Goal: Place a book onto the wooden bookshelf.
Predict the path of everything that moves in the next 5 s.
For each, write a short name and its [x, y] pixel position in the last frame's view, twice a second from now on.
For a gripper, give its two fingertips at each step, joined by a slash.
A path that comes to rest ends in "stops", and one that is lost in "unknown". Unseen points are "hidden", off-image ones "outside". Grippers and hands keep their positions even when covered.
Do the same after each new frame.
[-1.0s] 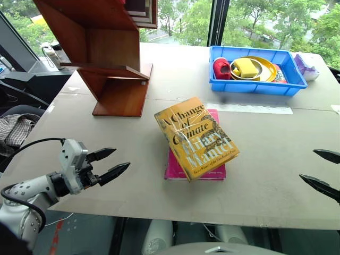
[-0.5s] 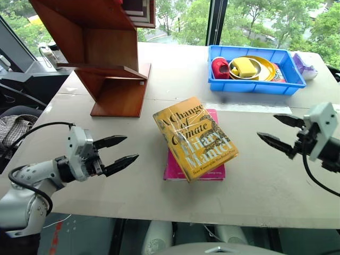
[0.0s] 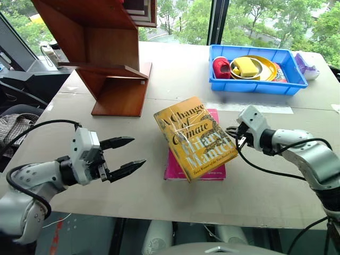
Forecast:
yellow book: [194, 136] [182, 138] [180, 139] [178, 138] [172, 131] [166, 124] [176, 90] [129, 36] [102, 47] [96, 58] [96, 58]
left gripper: [135, 139]/[147, 160] [134, 143]/[147, 161] [129, 147]/[140, 159] [141, 148]/[139, 150] [145, 136]/[143, 140] [148, 124]/[146, 130] [161, 87]/[156, 98] [119, 20]/[117, 46] [98, 30]/[97, 56] [96, 44]/[95, 64] [88, 24]/[106, 63]
right gripper: [226, 128]/[224, 131] [212, 131]/[212, 133] [225, 127]/[223, 134] [252, 125]/[243, 153] [260, 125]/[250, 153] [268, 125]/[256, 154] [272, 110]/[258, 138] [266, 88]/[252, 115] [274, 74]/[261, 103] [280, 64]/[266, 94] [281, 61]/[268, 89]

